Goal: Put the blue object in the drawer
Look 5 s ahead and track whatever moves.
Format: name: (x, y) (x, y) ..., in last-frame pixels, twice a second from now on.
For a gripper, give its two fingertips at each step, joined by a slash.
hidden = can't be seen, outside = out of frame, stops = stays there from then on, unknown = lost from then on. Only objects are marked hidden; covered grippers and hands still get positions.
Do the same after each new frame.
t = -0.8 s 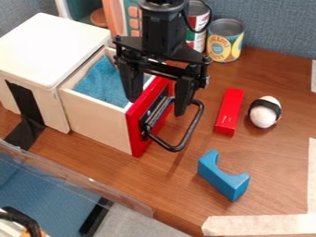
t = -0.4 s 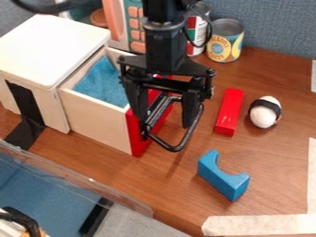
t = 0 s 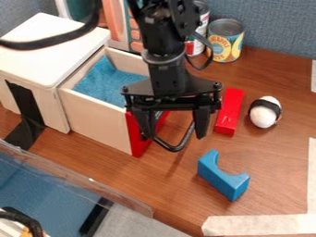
blue arch block: (223, 176) (223, 176) (223, 176) (223, 174) (226, 163) (228, 151) (206, 116) (174, 87) (140, 67) (119, 56) (106, 61)
black robot gripper: (150, 138)/(200, 138) (176, 163)/(221, 148) (202, 184)/(243, 162) (210, 192)/(245, 169) (214, 176)/(241, 158) (218, 160)/(237, 148) (196, 125)/(212, 113) (163, 96)/(178, 84) (128, 77)/(142, 63) (109, 65)/(120, 52) (96, 68)/(106, 55)

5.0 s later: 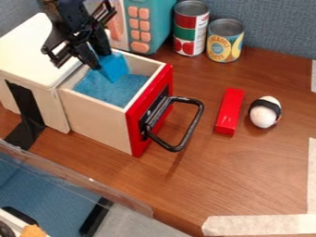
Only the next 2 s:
blue arch block: (106, 61) (108, 81) (110, 93) stops
black robot gripper: (96, 68)/(106, 55) (101, 83)/(119, 65) (101, 90)/(134, 66) (127, 87)/(168, 67) (180, 117)/(223, 102)

